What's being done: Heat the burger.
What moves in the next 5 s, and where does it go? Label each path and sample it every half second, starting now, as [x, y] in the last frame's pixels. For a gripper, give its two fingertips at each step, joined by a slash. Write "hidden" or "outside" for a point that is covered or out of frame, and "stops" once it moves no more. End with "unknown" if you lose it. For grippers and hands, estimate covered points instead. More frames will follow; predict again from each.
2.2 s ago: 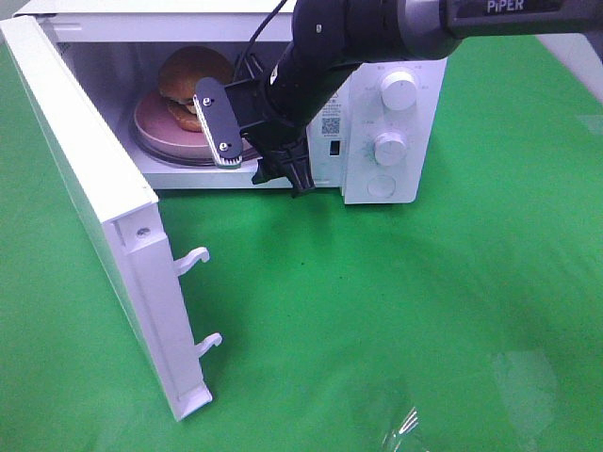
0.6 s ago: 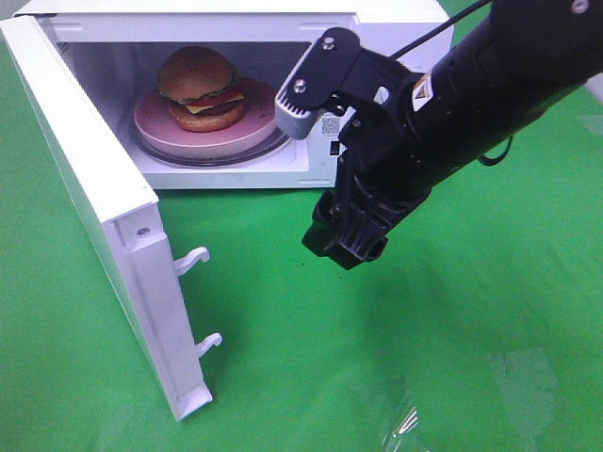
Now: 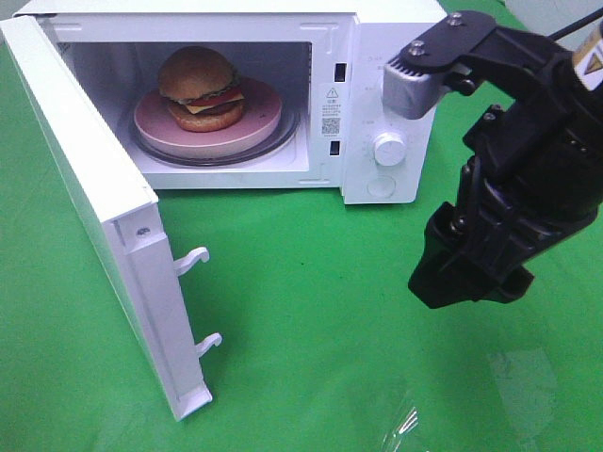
right gripper: [436, 231]/[450, 122] [556, 221]/[582, 118] outside outside outside outside outside outside outside outside outside

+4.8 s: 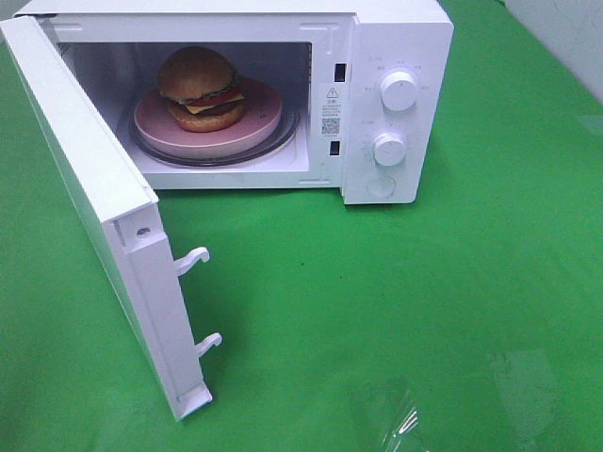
white microwave door: [102, 200] [102, 200] [102, 200] [102, 200] [102, 200] [102, 200] [113, 194] [132, 185] [151, 176] [179, 150] [189, 131]
left gripper: outside outside outside outside outside outside outside outside [104, 176]/[107, 184] [168, 147]/[172, 155] [229, 125]/[234, 132]

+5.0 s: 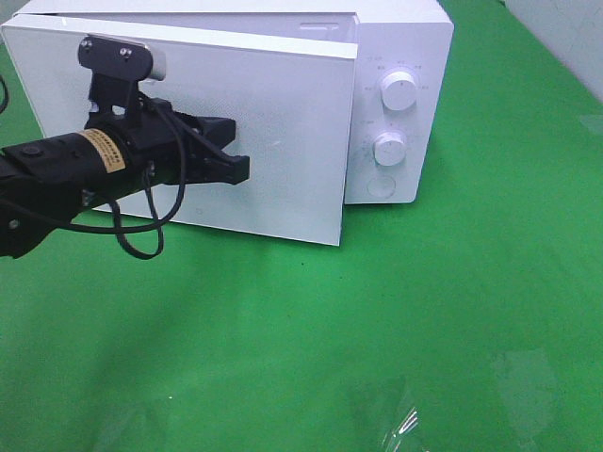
white microwave door: [189, 131] [192, 121] [193, 117] stops
left gripper: [229, 125]/[234, 132] [260, 109]/[265, 114] [282, 108]/[287, 113] [292, 137]/[300, 142] [271, 184]/[282, 190] [151, 176]/[163, 181] [8, 139]/[19, 144] outside outside outside outside

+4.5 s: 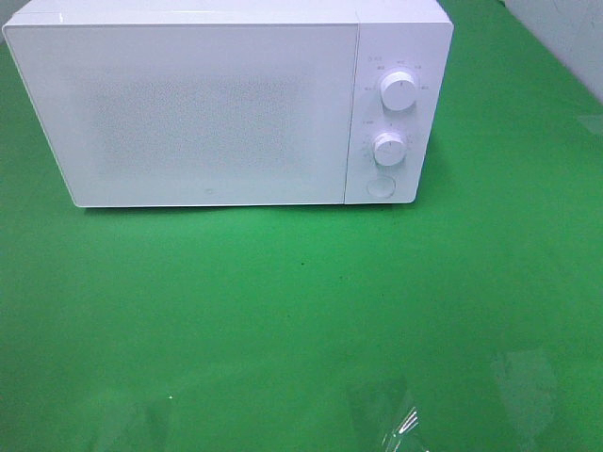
right gripper: outside outside outside outside outside outside outside outside outside [581, 87]/[601, 89] [507, 122]/[586, 126]

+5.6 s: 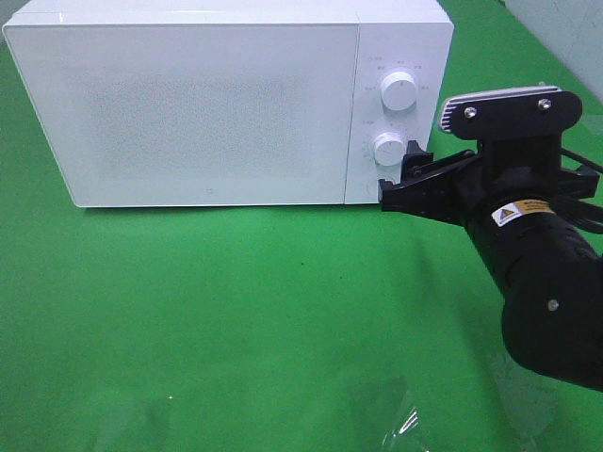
right gripper: [413, 146]/[495, 146] [385, 141]/[461, 141] [362, 139]/[432, 139] [358, 147]/[424, 147] [358, 148]/[420, 148] [367, 147]/[411, 147] [376, 143]/[402, 150] [384, 136]/[394, 159] [388, 133]/[391, 163] stops

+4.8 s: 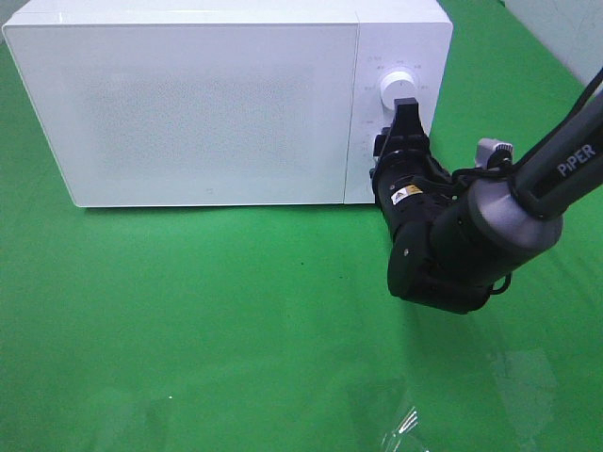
right gripper: [388, 133]/[390, 163] [389, 124]/[389, 173] [361, 136]/[391, 184] [357, 148]/[412, 180] outside outside outside outside outside outside outside

